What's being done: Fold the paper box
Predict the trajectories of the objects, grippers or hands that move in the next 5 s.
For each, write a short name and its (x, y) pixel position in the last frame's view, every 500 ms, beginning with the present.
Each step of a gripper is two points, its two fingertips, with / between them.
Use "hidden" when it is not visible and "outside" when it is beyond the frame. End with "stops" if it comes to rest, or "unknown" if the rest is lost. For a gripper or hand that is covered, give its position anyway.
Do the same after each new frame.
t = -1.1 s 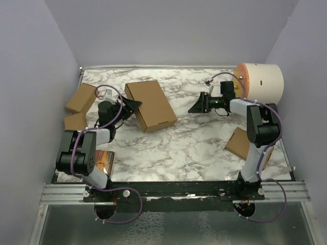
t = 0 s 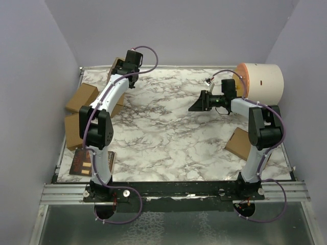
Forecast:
large brown cardboard box: (116, 88) (115, 94) (115, 101) (117, 102) (117, 102) (116, 102) (112, 102) stops
robot's left gripper: (112, 79)/(123, 84) (118, 85)/(131, 95) (122, 97)/(135, 107) (128, 101)/(141, 111) (143, 109)/(143, 109) (131, 106)/(139, 110) (133, 101)/(143, 106) (123, 97)/(136, 96) (109, 73)/(126, 72) (101, 53)/(120, 53) (104, 57)/(122, 58)
robot's right gripper: (189, 110)/(193, 110) (189, 110)/(193, 110) (189, 110)/(193, 110) (189, 110)/(193, 110) (189, 110)/(193, 110) (189, 110)/(193, 110) (189, 110)/(193, 110) (194, 104)/(198, 98) (213, 68)/(231, 54) (223, 49)/(245, 37) (224, 49)/(245, 41)

